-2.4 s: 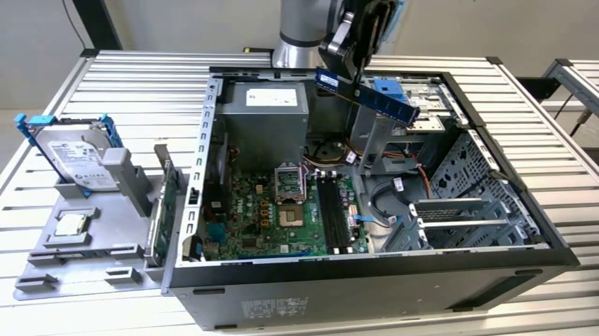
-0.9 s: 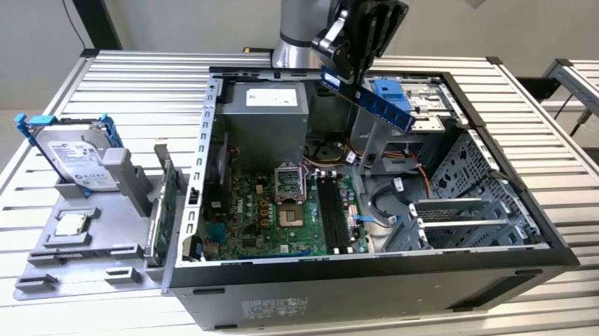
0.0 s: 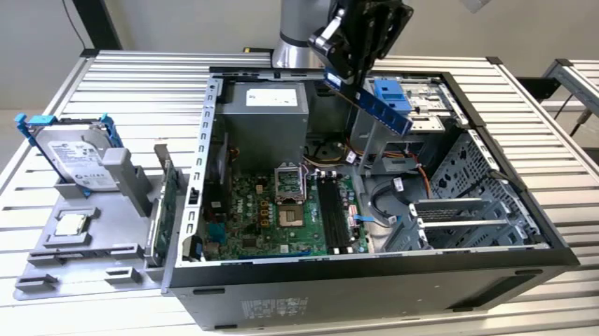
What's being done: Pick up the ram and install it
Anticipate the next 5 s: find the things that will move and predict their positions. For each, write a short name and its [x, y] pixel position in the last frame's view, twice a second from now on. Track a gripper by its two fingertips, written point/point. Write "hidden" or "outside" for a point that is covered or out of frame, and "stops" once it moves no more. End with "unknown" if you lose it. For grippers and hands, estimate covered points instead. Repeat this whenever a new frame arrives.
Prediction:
blue RAM stick: [366, 103] [365, 106] [364, 108] [362, 110] [359, 112] [358, 114] [356, 117] [355, 118] stops
black robot gripper: [348, 95]/[351, 93] [349, 97]/[352, 95] [349, 99]/[352, 97] [348, 100]/[352, 98] [347, 102]/[351, 100] [347, 104]/[351, 102] [347, 106]/[351, 104] [347, 107]/[351, 107] [347, 109]/[352, 108] stops

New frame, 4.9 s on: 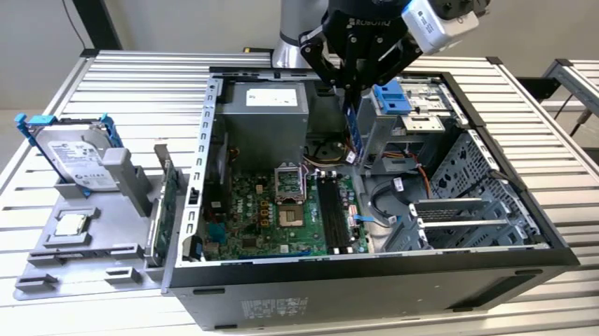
blue RAM stick: [352, 120] [354, 125] [356, 130] [356, 135] [355, 140] [354, 144] [353, 148] [352, 153] [351, 157] [350, 160] [349, 163]
black robot gripper: [347, 112]/[352, 111] [350, 116]/[354, 115] [351, 121]/[355, 120] [351, 126]/[355, 125] [350, 131]/[355, 131] [349, 136]/[354, 135] [348, 140]/[353, 139] [347, 144]/[352, 143] [346, 147]/[351, 147] [345, 151]/[350, 150] [344, 154]/[349, 153]

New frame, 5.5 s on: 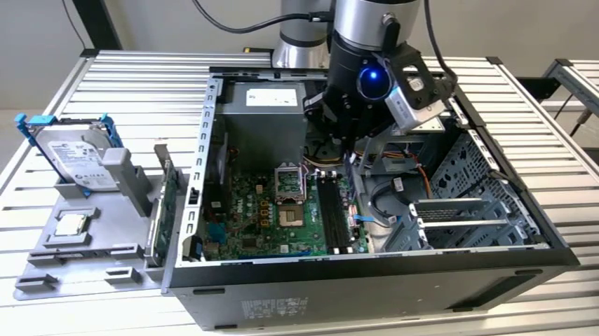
blue RAM stick: [348, 166] [348, 170] [347, 173] [348, 177] [348, 180] [348, 183] [347, 186] [346, 190] [346, 193] [346, 196] [346, 200]
black robot gripper: [343, 158]/[348, 157] [342, 161]/[347, 160] [342, 164]/[346, 163] [342, 168]/[347, 167] [343, 171]/[347, 170] [343, 174]/[347, 173] [342, 177]/[347, 176] [342, 181]/[346, 180] [342, 184]/[346, 183] [342, 188]/[346, 187] [342, 191]/[346, 190]

